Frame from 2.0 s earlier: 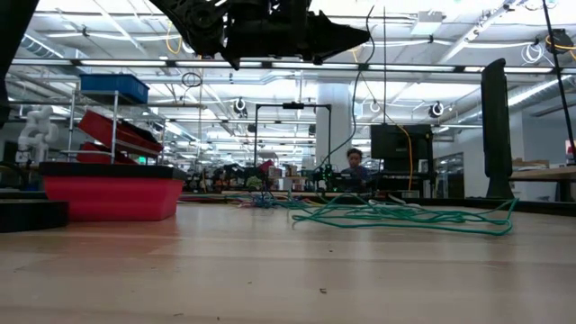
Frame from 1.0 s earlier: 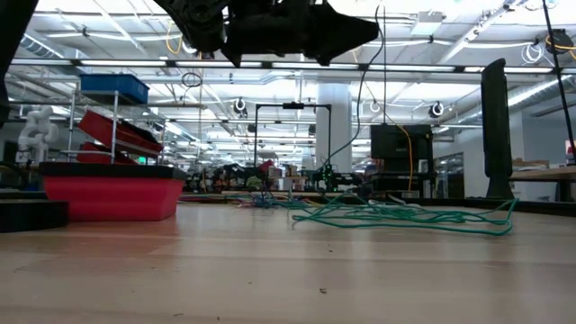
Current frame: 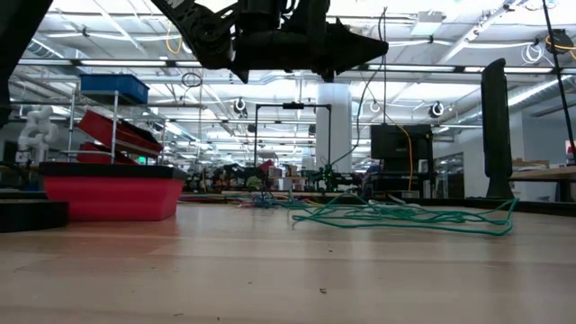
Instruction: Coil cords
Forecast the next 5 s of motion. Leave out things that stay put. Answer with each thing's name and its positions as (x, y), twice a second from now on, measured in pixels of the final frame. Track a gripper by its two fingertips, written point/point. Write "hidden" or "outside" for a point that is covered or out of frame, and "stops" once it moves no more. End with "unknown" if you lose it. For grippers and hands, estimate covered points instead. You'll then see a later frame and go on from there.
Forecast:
black spool: hidden hidden (387, 9) (409, 64) (402, 90) (398, 104) (396, 93) (396, 80) (397, 75) (393, 60) (388, 39)
robot's left gripper: (386, 48)/(387, 47) (364, 78)/(364, 78) (357, 87)/(357, 87) (361, 82)/(361, 82) (363, 88)/(363, 88) (362, 91)/(362, 91) (375, 77)/(375, 77) (386, 64)/(386, 64) (390, 58)/(390, 58) stops
robot's right gripper: outside outside outside (406, 53)/(406, 53) (396, 85)/(396, 85) (392, 98)/(392, 98) (395, 77)/(395, 77) (397, 63)/(397, 63) (397, 58)/(397, 58) (395, 59)/(395, 59) (386, 35)/(386, 35)

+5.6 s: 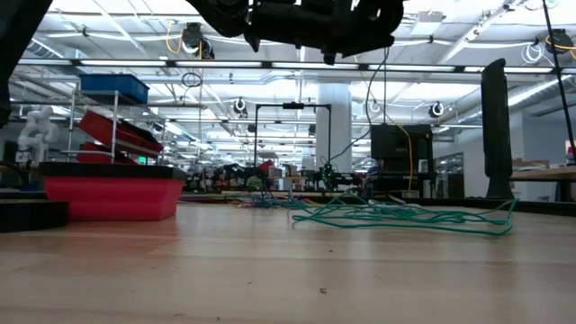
black spool: (381, 14) (384, 9) (398, 34) (400, 50) (400, 73) (400, 59) (400, 45) stops
robot's left gripper: (392, 42)/(392, 42) (387, 47)/(387, 47) (384, 57)/(384, 57) (381, 60)/(382, 60) (378, 66)/(379, 66) (347, 116)/(348, 116) (376, 110)/(376, 109) (400, 132)/(406, 126) (403, 131)/(410, 124) (411, 139)/(417, 129) (418, 136)/(418, 136)
robot's right gripper: (383, 1)/(383, 1) outside (405, 27)/(405, 27) (410, 38)/(410, 38) (404, 64)/(404, 64) (406, 57)/(406, 57) (409, 33)/(409, 33) (407, 31)/(407, 31) stops

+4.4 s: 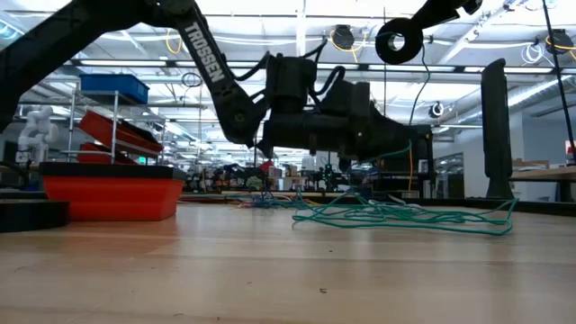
black spool: (398, 40) (397, 40) (409, 56) (420, 72) (419, 95) (410, 104) (401, 107) (393, 94) (379, 74) (369, 61) (369, 40)
robot's left gripper: (410, 145)/(417, 135) (421, 135)/(421, 134) (387, 140)/(387, 140) (372, 109)/(372, 109) (365, 100)/(365, 100) (372, 94)/(372, 94) (383, 61)/(383, 61) (393, 64)/(393, 64) (401, 45)/(401, 45) (399, 53)/(399, 53) (389, 71)/(389, 71)
robot's right gripper: (406, 31)/(406, 31) (405, 30)/(405, 30) (406, 30)/(406, 30) (423, 60)/(423, 60) (420, 81)/(420, 81) (412, 88)/(412, 88) (404, 95)/(404, 95) (398, 86)/(398, 86) (387, 63)/(387, 63) (378, 53)/(378, 53) (380, 32)/(380, 32)

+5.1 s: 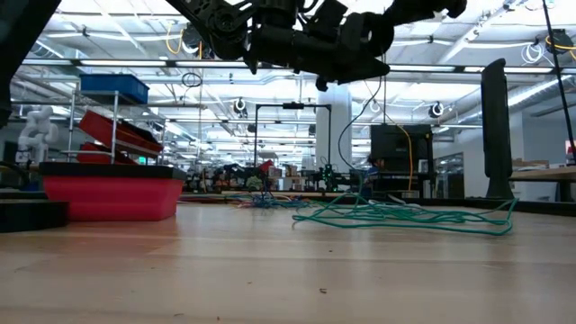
black spool: (370, 35) (389, 51) (400, 62) (403, 66) (401, 61) (400, 57) (397, 53) (395, 51) (400, 55) (420, 76) (407, 87)
robot's left gripper: (387, 71)/(387, 71) (383, 78)/(384, 77) (378, 87)/(378, 87) (367, 108)/(369, 107) (381, 105)/(381, 103) (410, 151)/(415, 142) (431, 141)/(435, 129) (430, 151)/(432, 147) (407, 159)/(407, 159) (388, 128)/(388, 128) (369, 100)/(369, 100)
robot's right gripper: (380, 27)/(380, 27) (400, 42)/(400, 42) (416, 62)/(416, 62) (419, 68)/(419, 68) (416, 64)/(416, 64) (415, 59)/(415, 59) (412, 57)/(412, 57) (410, 55)/(410, 55) (414, 60)/(414, 60) (436, 79)/(436, 79) (434, 103)/(434, 103)

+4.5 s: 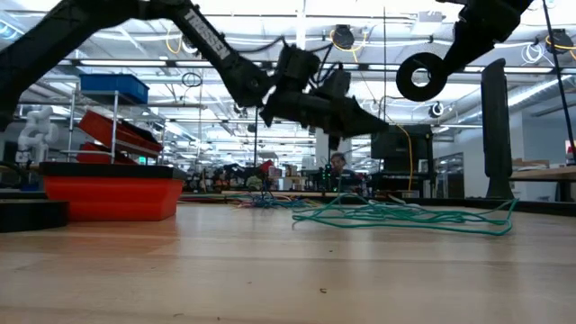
black spool: (420, 76) (407, 87) (394, 97) (376, 77) (366, 63) (364, 40) (365, 19) (368, 5) (373, 2) stops
robot's left gripper: (388, 128)/(388, 128) (369, 100)/(369, 100) (383, 85)/(383, 84) (395, 71)/(395, 71) (391, 75)/(391, 75) (376, 79)/(378, 78) (377, 83)/(382, 80) (386, 97)/(390, 93) (383, 126)/(386, 124) (371, 136)/(371, 130) (371, 140)/(366, 133)
robot's right gripper: (436, 79)/(436, 79) (434, 103)/(434, 103) (410, 96)/(410, 96) (393, 79)/(393, 79) (385, 66)/(385, 66) (383, 49)/(383, 49) (383, 20)/(383, 20) (384, 2)/(384, 2) (386, 0)/(386, 0) stops

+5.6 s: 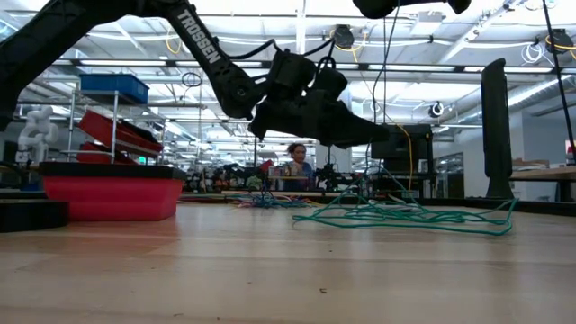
black spool: (375, 3) (376, 3) (377, 3) (404, 44) (418, 97) (413, 116) (399, 102) (384, 87) (377, 91) (363, 95) (356, 86)
robot's left gripper: (389, 136)/(387, 134) (382, 134)/(379, 132) (380, 137)/(380, 137) (370, 136)/(370, 136) (353, 107)/(353, 107) (360, 91)/(360, 91) (375, 76)/(375, 76) (384, 61)/(384, 61) (385, 62)/(385, 62) (387, 59)/(387, 59) (389, 76)/(389, 76)
robot's right gripper: (390, 4)/(390, 4) (390, 4)/(390, 4) (391, 5)/(391, 5) (422, 56)/(422, 56) (438, 100)/(438, 100) (430, 116)/(430, 116) (415, 98)/(415, 98) (397, 85)/(397, 85) (392, 93)/(392, 93) (374, 100)/(374, 100) (373, 81)/(373, 81)

